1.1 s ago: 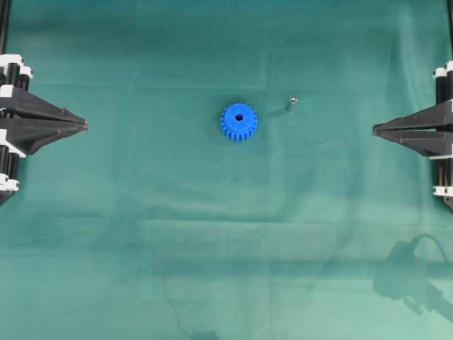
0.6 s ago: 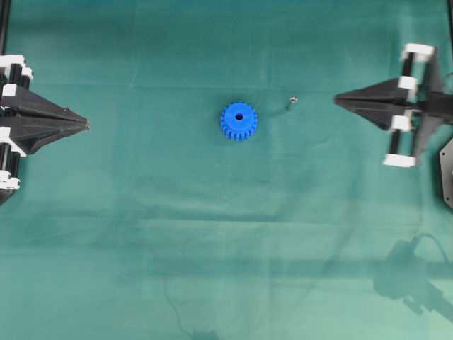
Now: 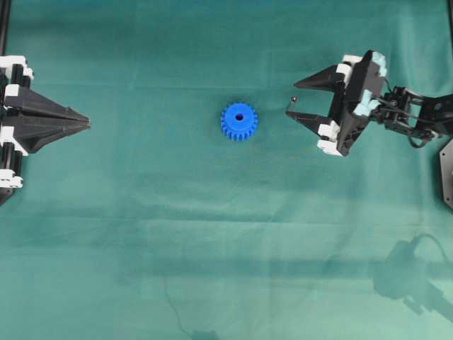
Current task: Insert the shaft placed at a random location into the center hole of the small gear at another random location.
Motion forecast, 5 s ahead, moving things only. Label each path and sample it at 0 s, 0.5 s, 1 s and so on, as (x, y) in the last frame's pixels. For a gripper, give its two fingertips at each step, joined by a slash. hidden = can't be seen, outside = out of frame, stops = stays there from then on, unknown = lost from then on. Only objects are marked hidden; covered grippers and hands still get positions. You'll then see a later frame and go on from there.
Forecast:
small metal shaft: (292, 104) (290, 106) (289, 106) (286, 97) (255, 103) (235, 113) (235, 115) (238, 113) stops
robot's right gripper: (276, 112)/(288, 78) (279, 108)/(285, 92) (279, 105)/(283, 95) (278, 94)/(282, 82) (241, 104)/(244, 91) (221, 112)/(224, 100) (222, 117)/(225, 105) (224, 110)/(226, 97) (226, 114)/(229, 102) (224, 115)/(227, 103) (226, 107)/(229, 94)

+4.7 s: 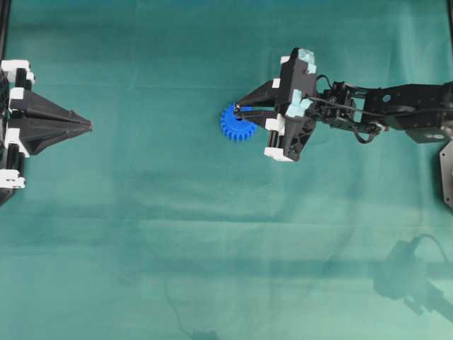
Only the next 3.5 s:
robot's right gripper: (225, 111)/(228, 99) (226, 107)/(229, 95) (225, 116)/(229, 104) (226, 118)/(229, 106) (224, 127)/(232, 97) (218, 125)/(230, 83) (227, 121)/(237, 74) (289, 129)/(297, 79)

